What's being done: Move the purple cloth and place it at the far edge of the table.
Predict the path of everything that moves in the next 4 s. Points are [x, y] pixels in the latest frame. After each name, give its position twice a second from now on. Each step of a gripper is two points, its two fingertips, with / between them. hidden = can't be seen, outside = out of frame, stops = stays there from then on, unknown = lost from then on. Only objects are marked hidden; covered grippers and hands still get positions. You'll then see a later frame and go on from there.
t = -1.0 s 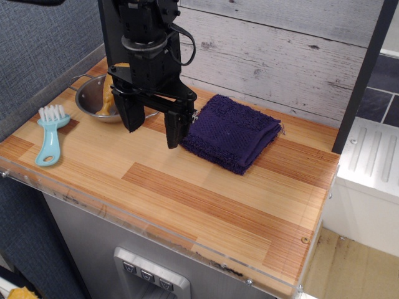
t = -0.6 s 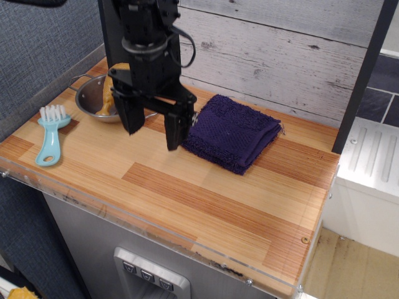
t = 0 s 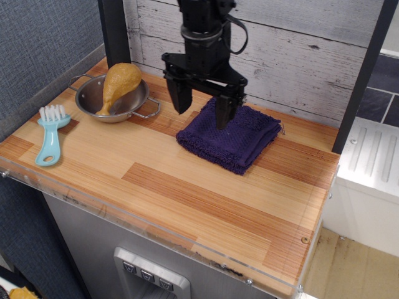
purple cloth: [229, 133] [229, 133] [229, 133] [227, 137] [212, 158] [184, 192] [181, 198] stops
black robot gripper: [181, 113]/[221, 129] [195, 118]/[233, 133] [208, 124]/[244, 138] [207, 129]/[242, 146] [191, 150]/[227, 168] [156, 197]/[196, 217] [150, 207]/[193, 227] [156, 171]/[202, 191] [135, 140]/[183, 161]

